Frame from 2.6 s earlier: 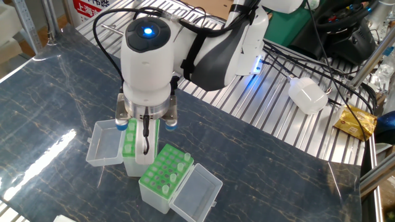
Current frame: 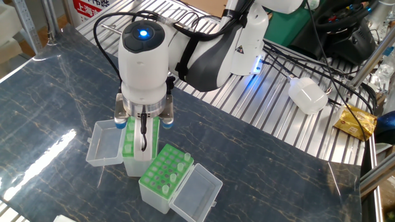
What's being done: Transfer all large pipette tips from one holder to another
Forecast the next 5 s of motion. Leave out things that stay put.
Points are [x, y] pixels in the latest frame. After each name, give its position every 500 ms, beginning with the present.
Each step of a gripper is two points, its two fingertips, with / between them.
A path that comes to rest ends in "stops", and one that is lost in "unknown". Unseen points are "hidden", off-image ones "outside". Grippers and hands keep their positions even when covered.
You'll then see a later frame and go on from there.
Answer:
large clear pipette tip: hidden hidden hidden hidden hidden [145, 147] [145, 145] [144, 143] [143, 141] [143, 138] [145, 143]
gripper: [147, 132]/[146, 159] [147, 132]/[146, 159] [147, 132]/[146, 159] [146, 142]/[146, 144] [146, 137]/[146, 140] [146, 129]/[146, 131] [145, 123]/[145, 125] [145, 123]/[145, 125] [143, 118]/[143, 121] [143, 117]/[143, 120] [146, 123]/[146, 126]

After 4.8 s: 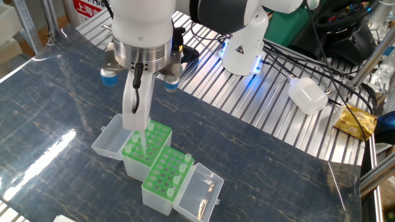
large clear pipette tip: [143, 139] [147, 147] [153, 155] [158, 162] [161, 166] [164, 169] [164, 171] [165, 172] [166, 173] [167, 176] [167, 178]
gripper: [144, 119]/[144, 122] [148, 125]/[147, 128] [154, 135]/[154, 138] [160, 142]/[159, 144] [163, 146]/[162, 149] [167, 148]/[166, 151] [168, 150]/[167, 153] [169, 151]/[168, 153] [170, 151]/[169, 154] [170, 152]/[169, 154] [171, 155]/[170, 157]

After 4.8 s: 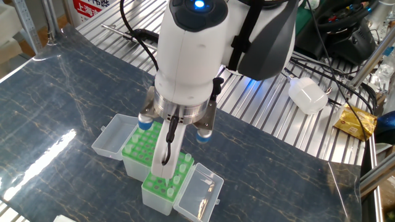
gripper: [171, 154]/[170, 157] [171, 157]/[170, 159] [169, 159]/[168, 162] [169, 159]/[168, 162] [169, 159]/[168, 162] [173, 147]/[165, 175] [167, 139]/[159, 171] [166, 136]/[157, 167] [159, 126]/[151, 155] [158, 120]/[149, 148] [159, 118]/[150, 145]

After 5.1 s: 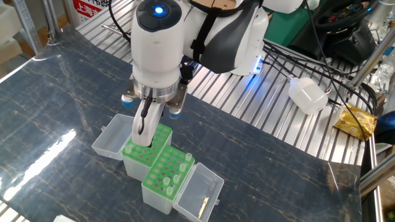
gripper: [159, 118]/[150, 144] [158, 116]/[149, 141] [158, 115]/[149, 140] [158, 115]/[149, 139] [158, 114]/[149, 138] [158, 114]/[150, 138] [160, 113]/[150, 137] [162, 110]/[153, 134] [158, 110]/[148, 134] stops

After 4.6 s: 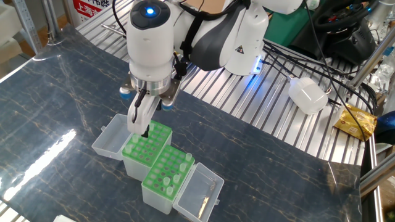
gripper: [158, 112]/[147, 135] [158, 112]/[148, 136] [159, 113]/[148, 136] [160, 115]/[149, 138] [160, 115]/[149, 138] [160, 115]/[149, 138] [160, 115]/[149, 138] [153, 126]/[152, 128] [153, 124]/[152, 126] [152, 119]/[152, 120] [152, 112]/[151, 114]

